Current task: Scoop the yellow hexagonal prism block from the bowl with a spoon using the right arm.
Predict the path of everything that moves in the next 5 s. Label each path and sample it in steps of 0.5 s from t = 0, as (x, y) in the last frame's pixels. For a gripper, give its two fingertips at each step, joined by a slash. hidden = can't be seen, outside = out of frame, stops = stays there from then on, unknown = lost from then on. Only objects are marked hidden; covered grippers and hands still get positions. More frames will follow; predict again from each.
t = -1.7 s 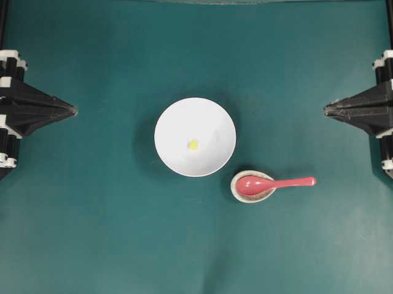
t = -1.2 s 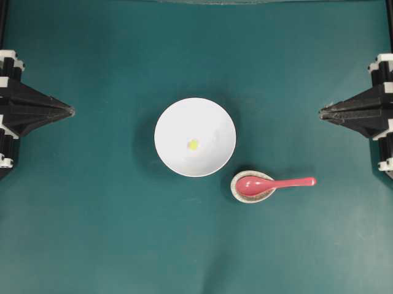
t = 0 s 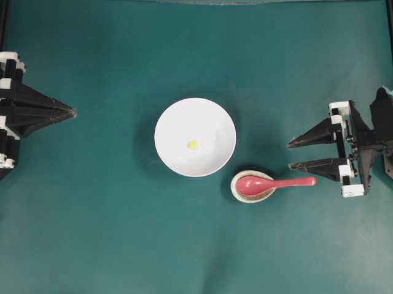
red spoon: (273, 184) (273, 184) (273, 184) (273, 184) (273, 184) (271, 180) (267, 173) (264, 166) (253, 153) (239, 136) (227, 132)
robot's right gripper: (298, 174)/(293, 137) (293, 181)/(290, 146) (292, 193)/(287, 159) (288, 195)/(284, 162) (287, 198)/(283, 165) (287, 197)/(283, 167) (287, 192)/(284, 171) (285, 184)/(283, 162) (268, 161)/(269, 139) (252, 140)/(255, 119) (240, 139)/(244, 120)

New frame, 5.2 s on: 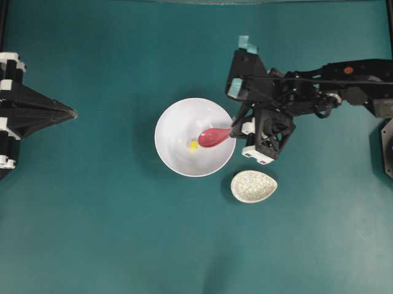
red spoon: (223, 134) (224, 136) (224, 139) (223, 141) (217, 139) (209, 135) (202, 133) (196, 131) (193, 129) (193, 130) (194, 133)
yellow hexagonal block: (193, 145) (193, 145) (193, 145) (193, 145) (189, 143) (182, 140) (175, 137) (169, 135) stops
robot's right gripper: (237, 142)/(241, 123) (236, 146)/(241, 127) (236, 147)/(241, 128) (236, 147)/(241, 129) (228, 147)/(234, 129) (216, 144)/(222, 126) (208, 140)/(215, 122) (200, 135)/(207, 117) (197, 133)/(204, 115) (196, 134)/(203, 116) (199, 138)/(205, 120)

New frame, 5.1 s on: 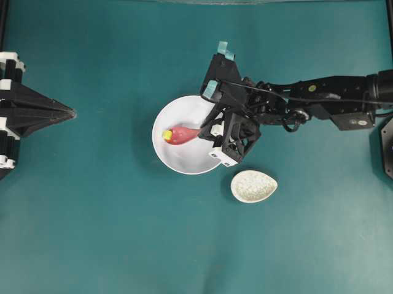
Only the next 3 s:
red spoon: (194, 134) (199, 135) (201, 136) (206, 130) (211, 124) (213, 117) (216, 114)
yellow hexagonal block: (167, 135) (172, 137) (174, 137) (180, 131) (185, 123) (186, 116) (187, 113)
robot's right gripper: (199, 139)/(206, 121) (204, 142)/(210, 124) (205, 143)/(211, 125) (211, 136)/(217, 118) (220, 133)/(226, 115) (228, 125)/(233, 105) (229, 123)/(234, 103)

